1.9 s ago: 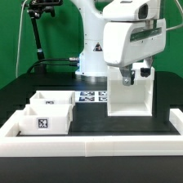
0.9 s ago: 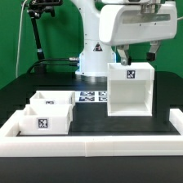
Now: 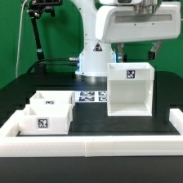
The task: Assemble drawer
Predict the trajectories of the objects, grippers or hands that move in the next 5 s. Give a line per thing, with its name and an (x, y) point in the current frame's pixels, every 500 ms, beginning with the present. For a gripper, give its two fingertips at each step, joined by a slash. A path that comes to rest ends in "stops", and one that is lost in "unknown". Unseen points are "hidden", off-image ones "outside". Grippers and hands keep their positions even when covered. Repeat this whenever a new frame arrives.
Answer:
white drawer housing: (130, 89) (130, 89) (130, 89) (129, 89) (128, 90) (126, 90) (127, 90) (129, 95) (127, 103) (127, 103) (129, 102)
gripper: (126, 61)/(150, 59) (133, 63)/(159, 62) (136, 65)/(161, 64) (134, 70)/(160, 69) (139, 72)/(153, 71) (145, 72)/(147, 72) (145, 72)/(147, 72) (149, 76)/(151, 76) (149, 83)/(151, 82) (150, 82)/(151, 82) (150, 84)/(152, 84)

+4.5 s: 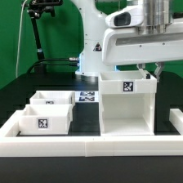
white drawer housing: (127, 103) (129, 102) (133, 101) (143, 100) (149, 97) (154, 100) (157, 102) (158, 104) (161, 106) (161, 108) (159, 109)
gripper: (150, 82)/(151, 82) (150, 84)/(152, 84) (151, 84)/(153, 84) (154, 84)/(155, 84) (154, 83)/(155, 84) (159, 86)/(160, 86) (163, 89)/(164, 90) (163, 89)/(164, 90) (171, 91)/(172, 92) (174, 92)/(175, 93) (171, 90)/(181, 96)

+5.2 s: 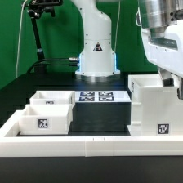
gripper: (170, 89)/(181, 97) (163, 74)/(180, 80) (141, 66)/(162, 68) (139, 69)/(163, 73) (124, 69)/(151, 72) (108, 69)/(139, 68) (88, 76)/(120, 72) (66, 90)/(97, 86) (66, 90)/(96, 86) (57, 99)/(87, 97) (53, 112)/(81, 111)

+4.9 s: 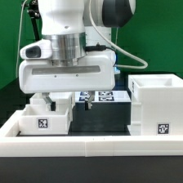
white drawer with knob: (46, 120) (46, 120) (46, 120) (46, 120) (47, 120) (47, 120) (52, 116) (58, 110) (69, 113) (81, 116) (86, 117)
gripper: (54, 110)/(83, 109) (53, 112)/(81, 111) (52, 117)/(80, 117) (56, 120)/(83, 119) (65, 120)/(74, 120) (69, 120)/(71, 120) (69, 119)/(71, 119) (78, 109)/(80, 108) (77, 110)/(79, 110) (86, 112)/(87, 111) (82, 112)/(83, 111)

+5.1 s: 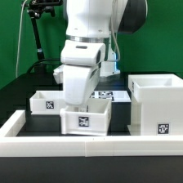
white drawer with knob: (87, 117) (98, 117) (102, 120) (105, 121) (108, 122) (111, 124) (115, 126) (117, 126) (120, 126) stops
gripper: (83, 112)/(83, 111) (82, 112)/(82, 111) (90, 113)/(90, 113) (96, 115)/(96, 114) (96, 115)/(96, 114) (102, 118)/(102, 118) (104, 122)/(103, 122) (105, 123)/(105, 122) (109, 122)/(109, 122) stops

